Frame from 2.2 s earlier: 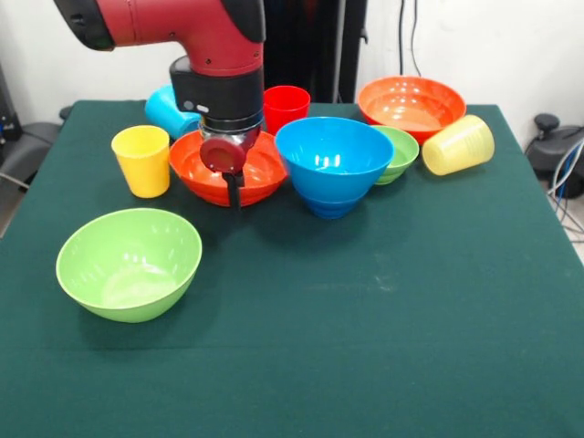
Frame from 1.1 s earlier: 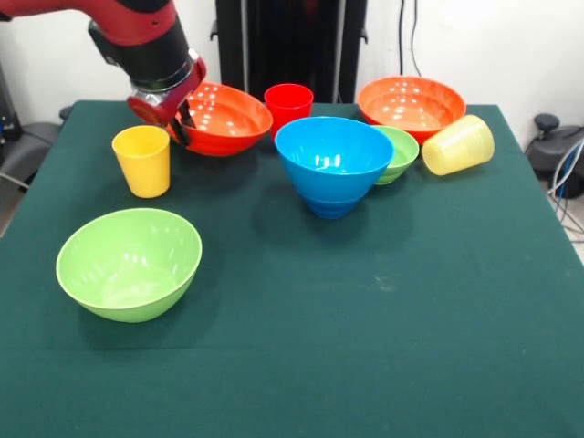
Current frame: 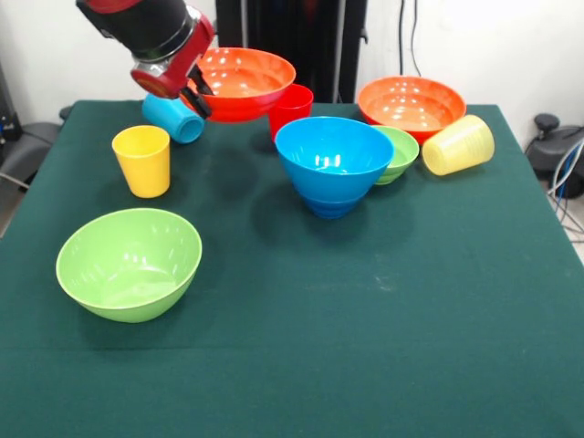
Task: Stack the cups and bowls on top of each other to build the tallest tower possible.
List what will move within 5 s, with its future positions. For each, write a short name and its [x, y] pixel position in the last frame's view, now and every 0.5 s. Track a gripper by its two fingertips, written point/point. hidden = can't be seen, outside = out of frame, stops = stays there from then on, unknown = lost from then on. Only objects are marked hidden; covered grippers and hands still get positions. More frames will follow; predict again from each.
orange bowl: [237, 84] [241, 84] [257, 87] [282, 109] [296, 120] [298, 123] [312, 122] [331, 117] [344, 128] [366, 141] [387, 150]
large blue bowl: [334, 159] [334, 159] [334, 159] [334, 159] [334, 159] [334, 159] [334, 159] [334, 159] [336, 159] [350, 161] [368, 163]
small blue bowl: [331, 190] [331, 190] [331, 190] [331, 190] [331, 190] [331, 190] [331, 190] [331, 190] [332, 190] [339, 186] [349, 182]
black two-finger gripper: [207, 116]/[212, 95] [211, 114]/[215, 92] [229, 117]/[233, 94] [256, 137]/[258, 114] [268, 147]/[271, 122] [272, 149]/[274, 123] [288, 148]/[290, 122] [307, 146]/[308, 120] [323, 163]/[326, 139] [337, 184]/[343, 164] [345, 197]/[354, 182]

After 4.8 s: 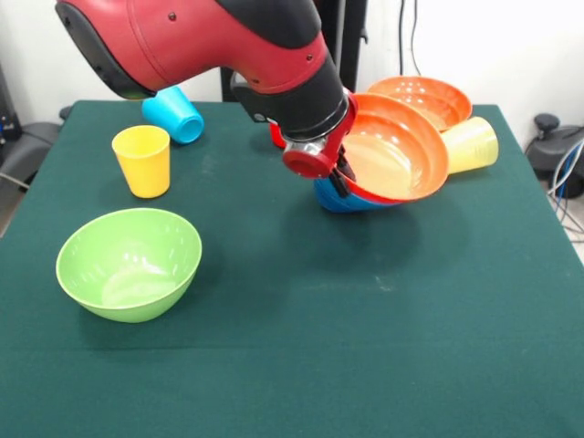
orange bowl: [385, 148] [391, 154] [385, 193] [370, 195] [358, 195] [310, 194] [262, 216] [253, 223] stops
large blue bowl: [367, 162] [370, 164] [371, 178] [361, 177] [355, 175] [335, 171] [321, 172] stops
small blue bowl: [348, 182] [350, 183] hidden hidden hidden hidden [339, 168] stops
black two-finger gripper: [345, 195]/[354, 180] [344, 201]/[354, 185] [315, 219]/[334, 183] [299, 219]/[320, 184] [287, 213]/[309, 179] [238, 186]/[264, 154] [203, 172]/[231, 142] [211, 184]/[241, 153] [257, 209]/[286, 178] [300, 218]/[326, 187] [301, 216]/[328, 185]

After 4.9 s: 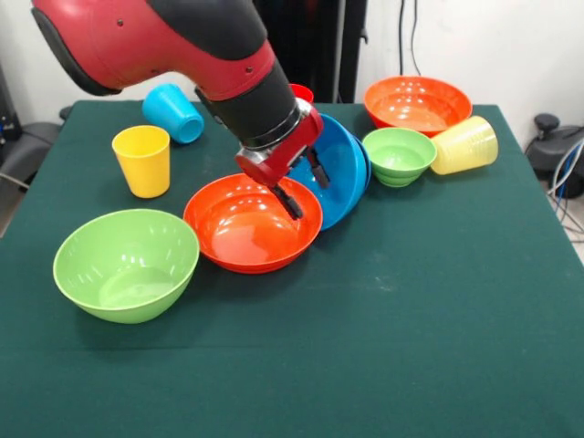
large blue bowl: [318, 172] [318, 172] [318, 173] [329, 168] [344, 152] [342, 126] [337, 118] stops
small blue bowl: [339, 168] [339, 168] [339, 168] hidden hidden [337, 151] stops
red cup: [288, 112] [288, 112] hidden hidden [287, 116] [282, 114] [261, 107] [252, 104] stops
pale yellow cup: [464, 146] [464, 146] [464, 146] [469, 149] [482, 157] [500, 193] [502, 228] [500, 243] [502, 235] [503, 210] [497, 179]
small green bowl: [400, 156] [400, 156] [400, 156] [403, 157] [412, 158] [420, 159] stops
black two-finger gripper: [298, 217]/[326, 186] [306, 215]/[333, 183] [330, 204]/[353, 171] [344, 183]/[364, 148] [353, 156]/[370, 120] [346, 135]/[360, 102] [327, 134]/[341, 105] [315, 138]/[329, 110] [319, 137]/[333, 109] [340, 131]/[355, 94] [347, 115]/[361, 74]

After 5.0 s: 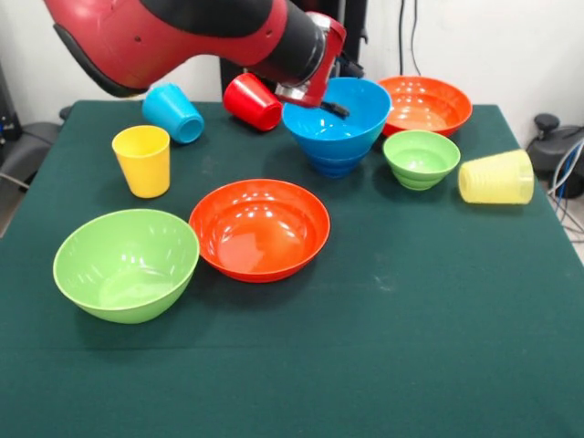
pale yellow cup: [497, 179] [494, 172] [500, 190] [504, 208] [505, 214] [503, 202] [501, 189] [500, 188] [503, 198] stops
black two-finger gripper: [347, 115]/[361, 74] [313, 116]/[330, 76] [265, 149]/[289, 113] [242, 177]/[270, 144] [269, 202]/[294, 169] [303, 216]/[324, 185] [310, 218]/[330, 188] [296, 217]/[316, 187] [293, 219]/[315, 190] [293, 222]/[316, 194] [290, 223]/[313, 195]

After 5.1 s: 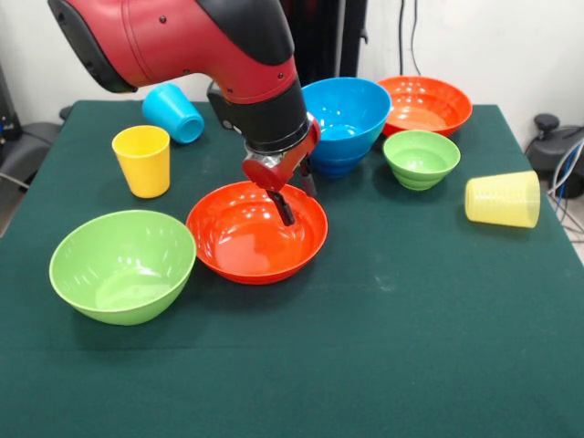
black two-finger gripper: [289, 224]/[312, 195] [288, 224]/[311, 195] [279, 224]/[303, 195] [255, 218]/[282, 191] [245, 216]/[273, 189] stops

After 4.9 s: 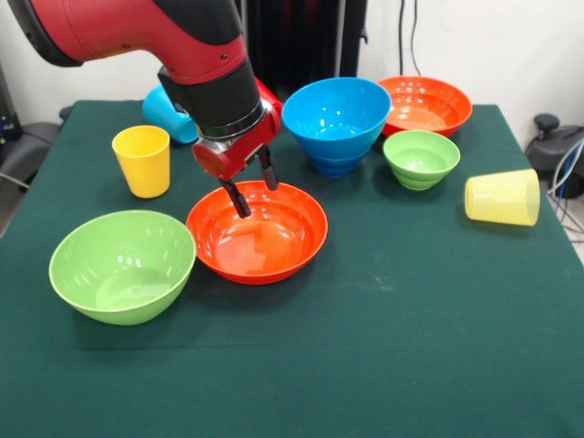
orange bowl: [256, 233] [256, 233] [256, 233] [256, 233] [256, 233] [256, 233] [256, 233] [256, 233] [262, 231] [281, 229] [322, 212]
black two-finger gripper: [245, 216]/[273, 189] [245, 216]/[274, 189] [245, 216]/[274, 189] [245, 216]/[274, 189] [248, 215]/[276, 187] [260, 210]/[290, 181] [267, 205]/[295, 175] [286, 213]/[314, 184] [320, 228]/[346, 198] [337, 232]/[361, 202] [334, 227]/[354, 201]

